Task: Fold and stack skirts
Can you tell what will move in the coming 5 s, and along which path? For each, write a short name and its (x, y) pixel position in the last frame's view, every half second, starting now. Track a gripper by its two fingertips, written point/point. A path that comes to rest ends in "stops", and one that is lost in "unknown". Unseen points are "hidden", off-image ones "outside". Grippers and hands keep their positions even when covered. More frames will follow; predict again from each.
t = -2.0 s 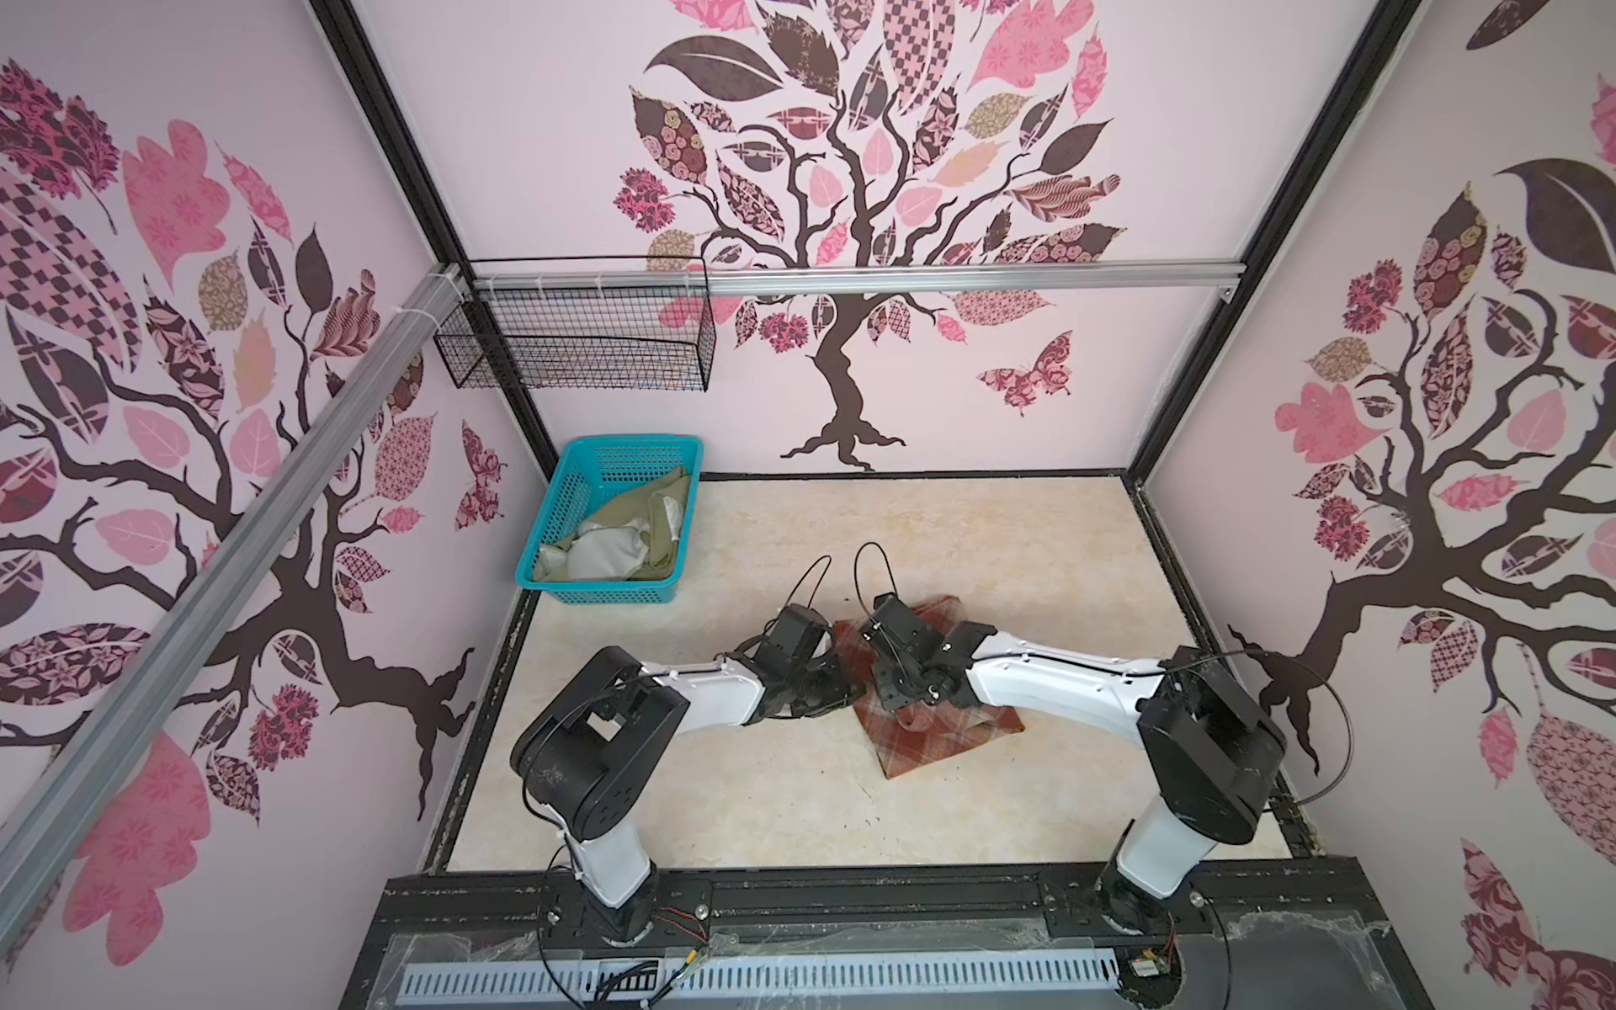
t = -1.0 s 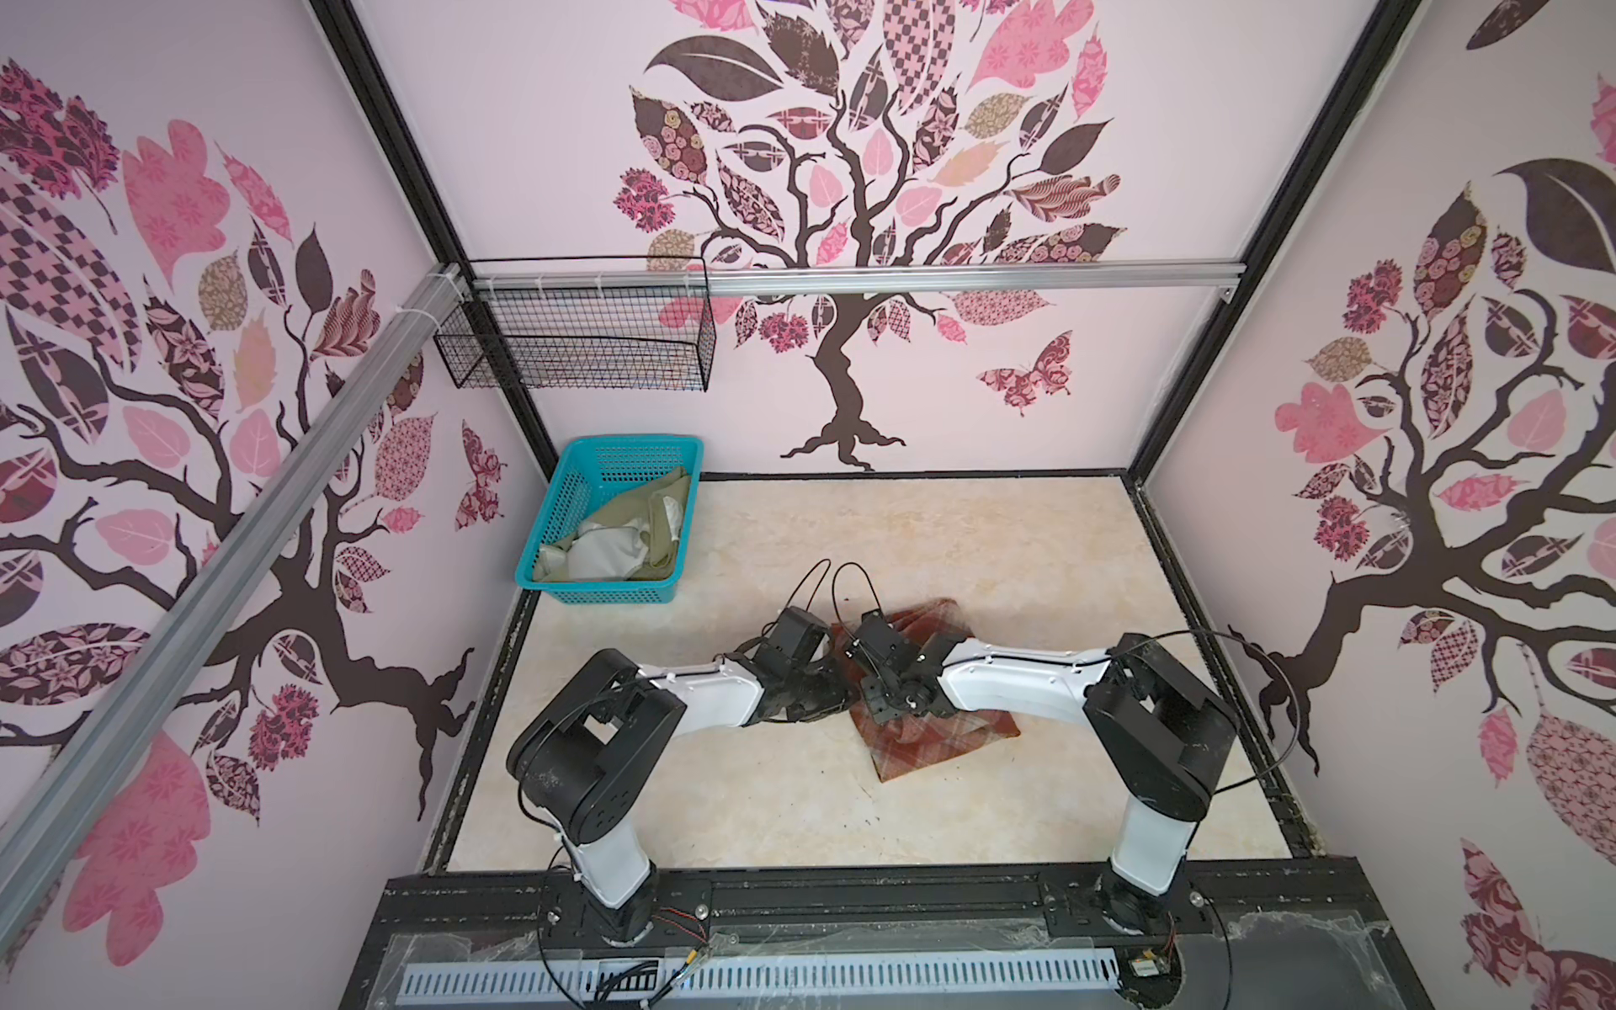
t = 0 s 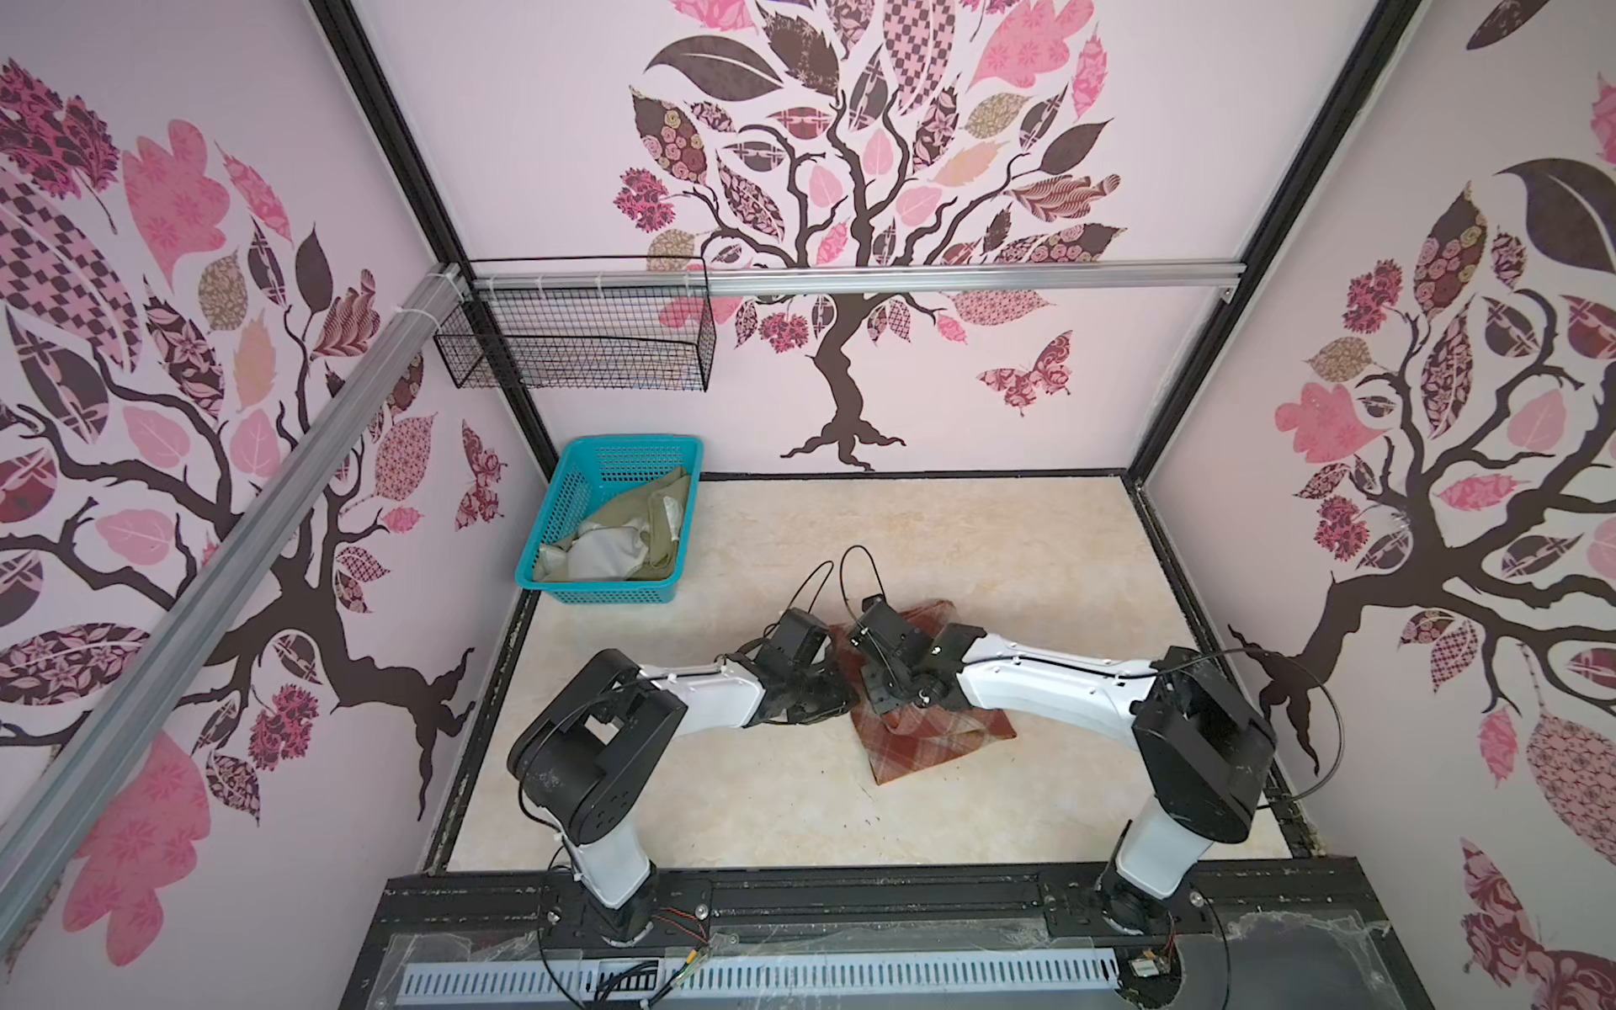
red plaid skirt: (919, 692) (912, 697) (912, 697) (912, 697) (893, 687) (883, 685) (882, 689) (881, 689) (889, 689) stops
robot's left gripper: (851, 703)/(858, 701) (848, 706)/(855, 703) (827, 688)/(836, 685) (880, 706)/(889, 704) (857, 711)/(864, 708) (824, 669)/(831, 667) (852, 674)/(860, 673) (835, 727)/(840, 726) (793, 706)/(797, 704) (792, 686)/(797, 685) (835, 690)/(841, 689)
robot's right gripper: (881, 675)/(885, 674) (868, 683)/(874, 680) (856, 675)/(893, 665) (947, 621)/(956, 622) (937, 648)/(938, 648) (943, 699)/(944, 699) (896, 617)/(902, 617) (875, 649)/(880, 650) (906, 653)/(910, 654) (921, 661)/(933, 665) (905, 643)/(917, 645)

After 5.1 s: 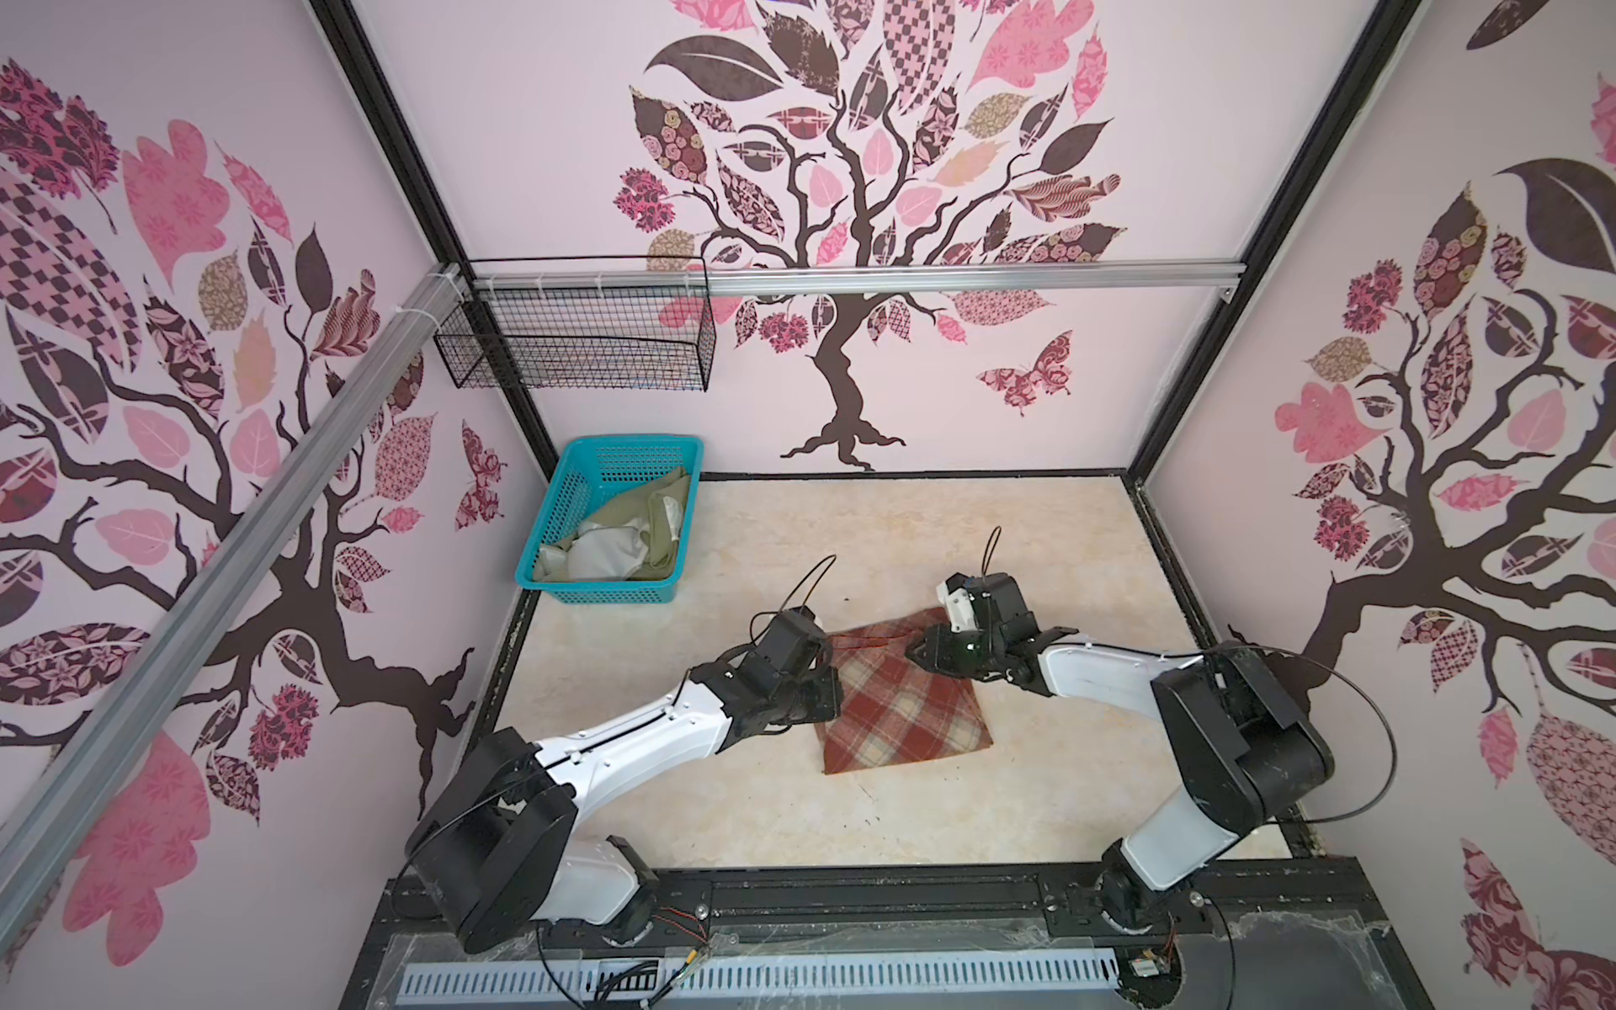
red plaid skirt: (899, 692) (899, 692) (899, 692) (899, 691) (901, 682) (936, 632) (992, 570) (1028, 535) stops
robot's left gripper: (837, 698)/(842, 698) (827, 732)/(831, 731) (814, 729)/(819, 728) (815, 729)/(819, 729) (813, 725)/(818, 725) (805, 702)/(810, 700) (809, 674)/(813, 673) (808, 661)/(812, 660) (790, 643)/(793, 641) (605, 563)/(620, 539) (602, 546)/(621, 527)
robot's right gripper: (907, 647)/(918, 649) (907, 649)/(920, 652) (942, 644)/(977, 651) (945, 675)/(980, 682) (955, 677)/(962, 679) (986, 609)/(994, 612) (1056, 564)/(1063, 568) (1079, 535)/(1088, 539) (1073, 539)/(1103, 551) (1011, 516)/(1044, 527) (987, 541)/(1015, 552)

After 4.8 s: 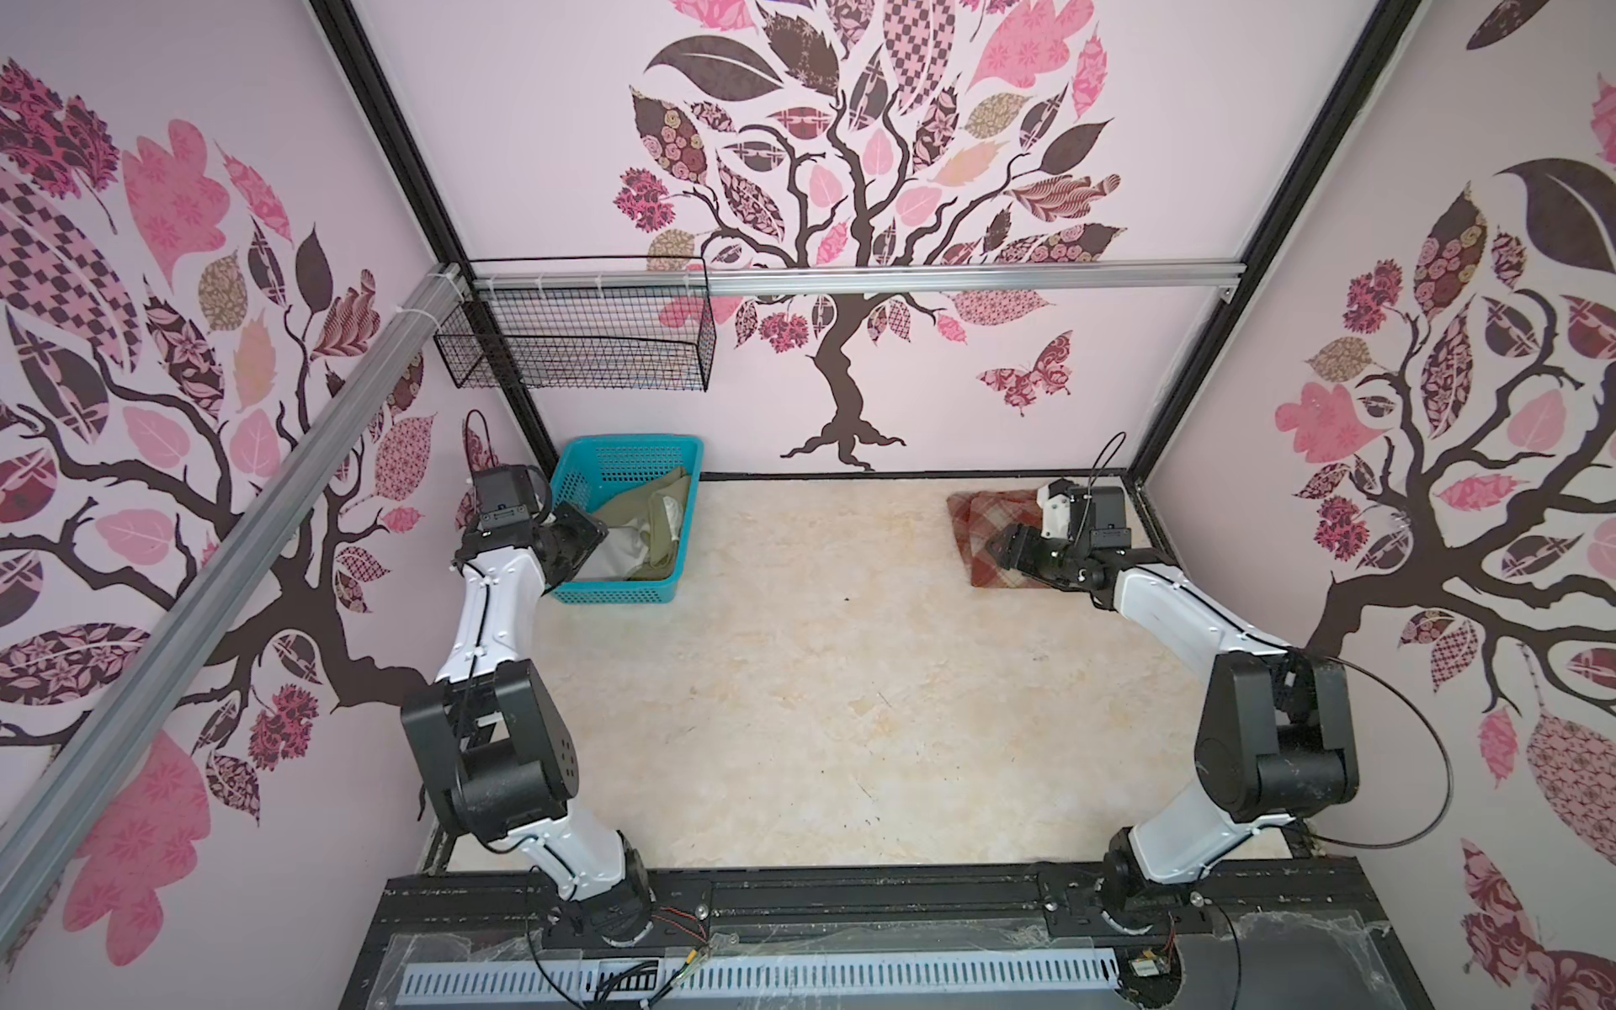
olive green skirt: (621, 535) (621, 535) (621, 535) (623, 525) (628, 511) (698, 523) (795, 602) (845, 685) (830, 699) stops
robot's left gripper: (584, 548)/(601, 525) (631, 533)/(651, 518) (635, 537)/(652, 525) (644, 521)/(644, 521) (597, 418)/(597, 418) (670, 406)/(670, 405) (798, 481)/(798, 481) (761, 681)/(782, 671) (727, 686)/(757, 675) (742, 640)/(772, 624) (774, 621)/(803, 605)
robot's right gripper: (992, 541)/(1022, 552) (983, 538)/(1011, 549) (979, 543)/(1007, 554) (978, 543)/(1005, 554) (988, 527)/(1015, 537) (999, 528)/(1025, 538) (1008, 537)/(1035, 546) (956, 610)/(984, 614) (921, 660)/(954, 661) (913, 679)/(944, 680) (907, 675)/(935, 676)

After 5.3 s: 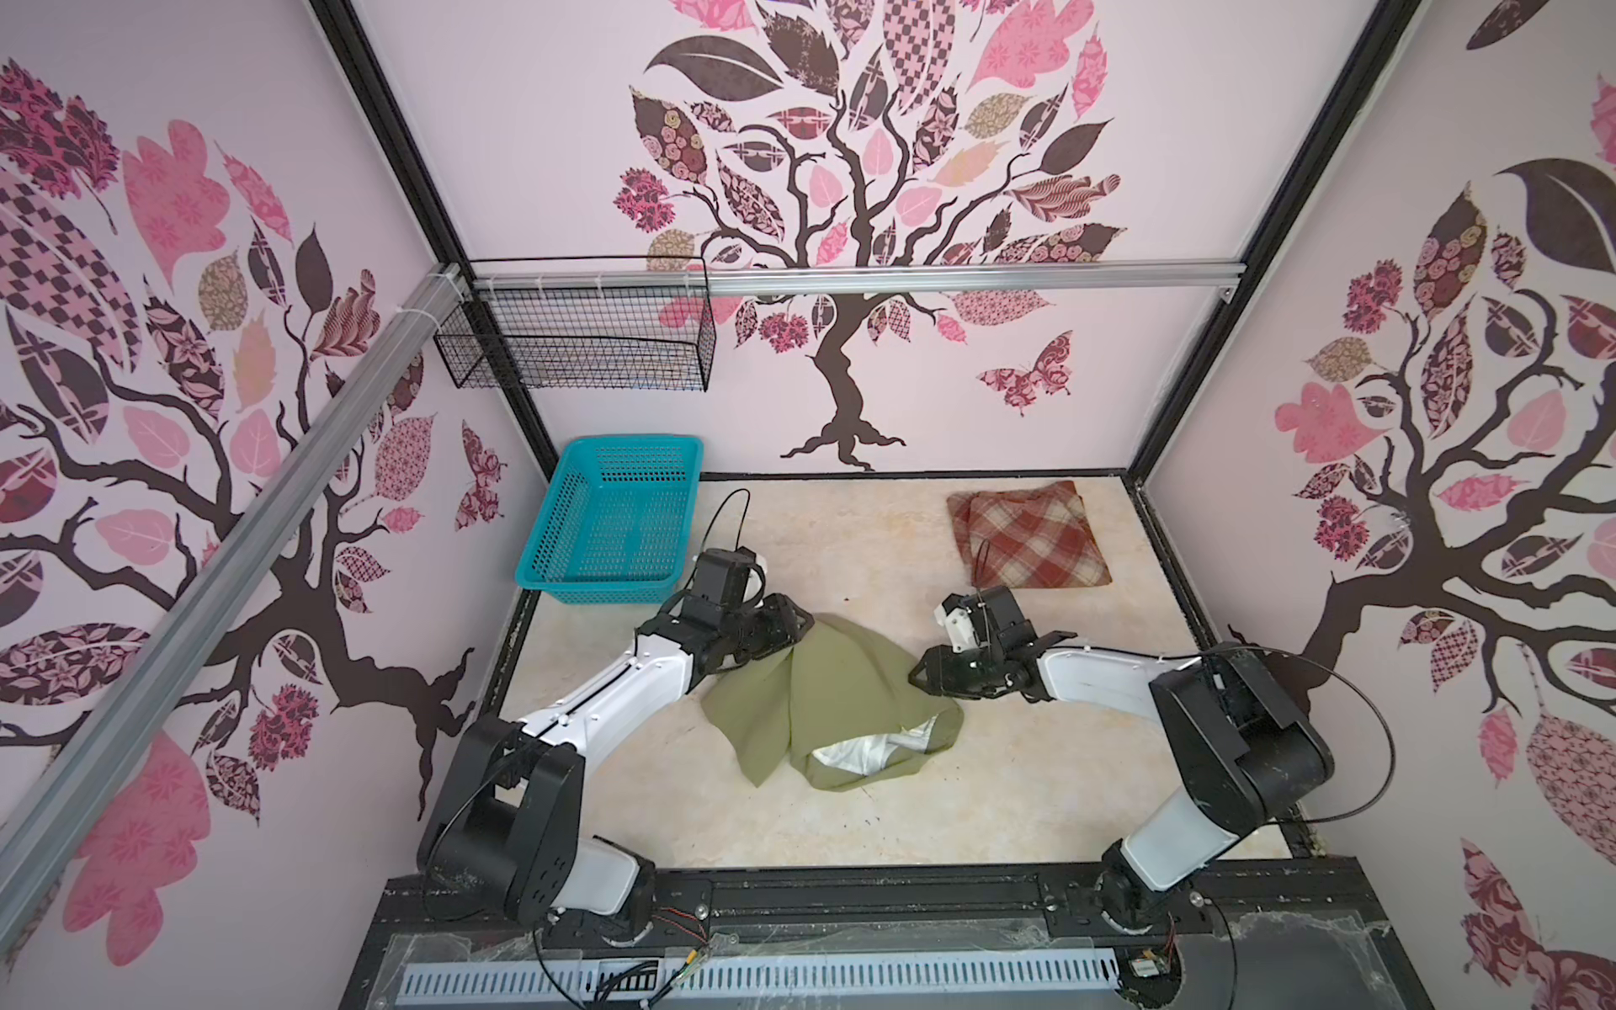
olive green skirt: (828, 699) (851, 675) (884, 644) (894, 662) (894, 662) (879, 653) (858, 646) (841, 641) stops
robot's left gripper: (795, 629)/(812, 621) (771, 576)/(772, 576) (773, 699)/(805, 692) (761, 661)/(795, 652) (772, 691)/(798, 680) (750, 671)/(773, 658) (726, 622)/(747, 610) (754, 673)/(782, 661) (743, 763)/(771, 748) (763, 761)/(791, 745) (784, 735)/(784, 735)
robot's right gripper: (908, 676)/(928, 677) (910, 578)/(912, 578) (941, 632)/(968, 630) (934, 637)/(970, 637) (939, 665)/(975, 668) (922, 685)/(953, 688) (861, 677)/(888, 679) (904, 651)/(934, 657) (955, 676)/(985, 686) (952, 702)/(978, 712) (950, 718)/(954, 720)

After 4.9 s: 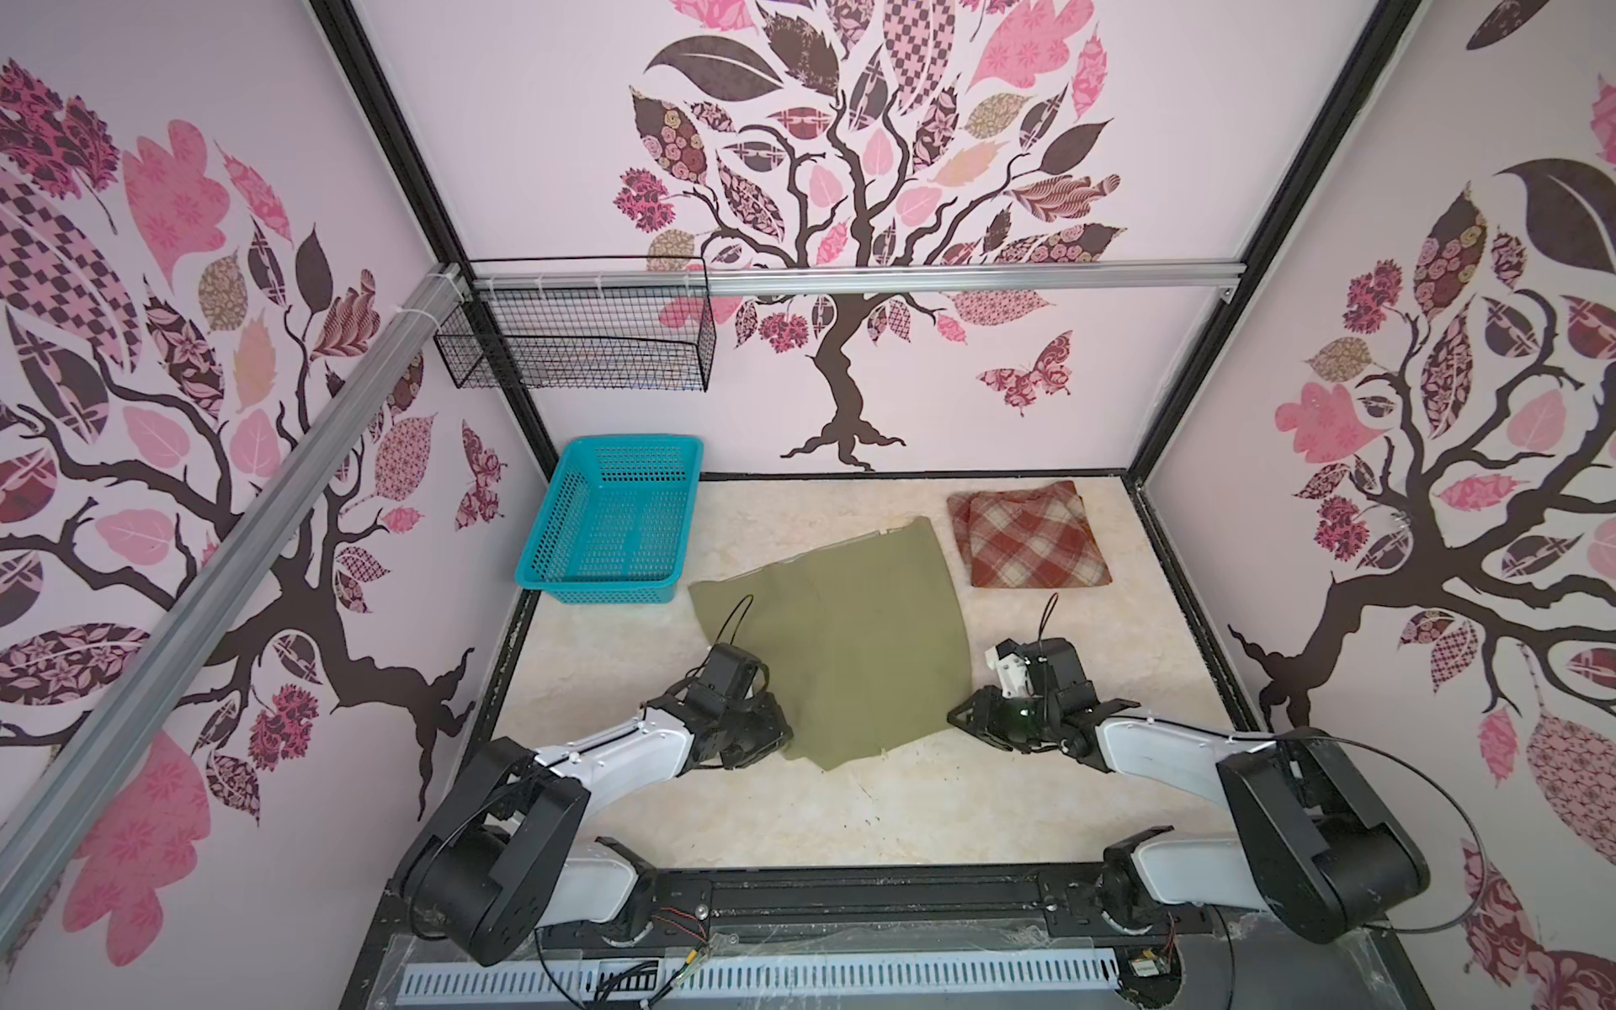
olive green skirt: (841, 641) (821, 626) (831, 647) (833, 649) (833, 649) (833, 649) (833, 649) (833, 649) (833, 649) (832, 635) (826, 567)
robot's left gripper: (784, 739)/(791, 735) (749, 688)/(749, 688) (727, 713)/(753, 701) (749, 781)/(776, 767) (766, 774)/(790, 760) (778, 782)/(797, 768) (779, 780)/(796, 766) (791, 786)/(806, 774) (797, 782)/(803, 776) (791, 761)/(791, 761) (722, 526)/(722, 526)
robot's right gripper: (948, 714)/(959, 719) (950, 672)/(952, 673) (947, 670)/(964, 686) (956, 684)/(984, 697) (962, 702)/(987, 712) (960, 703)/(984, 714) (958, 704)/(981, 715) (957, 706)/(978, 715) (957, 704)/(976, 712) (963, 703)/(964, 704) (962, 534)/(963, 534)

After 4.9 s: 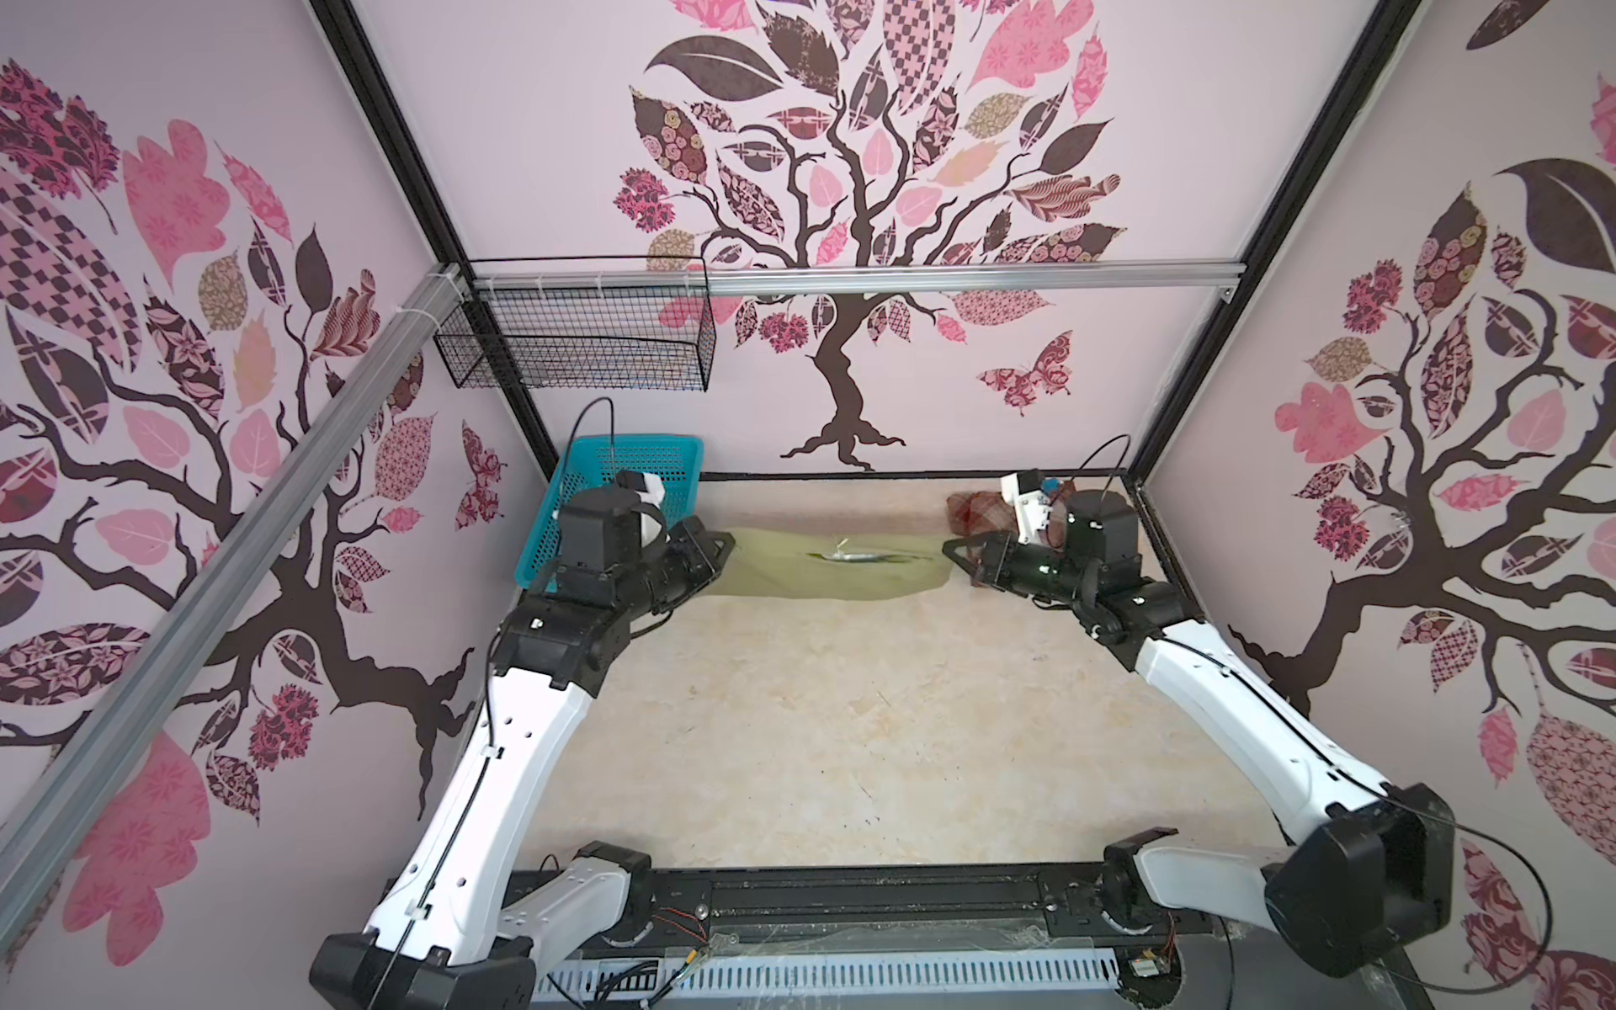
olive green skirt: (826, 563) (826, 590) (825, 599) (823, 631) (821, 664) (821, 664) (821, 664) (845, 651) (859, 654) (825, 656) (823, 656)
robot's left gripper: (728, 541)/(728, 541) (704, 506)/(704, 506) (712, 443)/(712, 443) (755, 647)/(755, 647) (724, 747)/(741, 728) (725, 728)/(737, 715) (724, 738)/(736, 727) (756, 722)/(767, 713) (803, 751)/(814, 744) (817, 773)/(833, 766) (675, 704)/(692, 679)
robot's right gripper: (956, 544)/(957, 545) (989, 506)/(990, 506) (963, 430)/(964, 430) (965, 638)/(965, 638) (970, 680)/(990, 688) (943, 699)/(947, 700) (940, 693)/(941, 694) (931, 678)/(931, 678) (938, 688)/(938, 688) (920, 656)/(926, 657) (903, 678)/(918, 675)

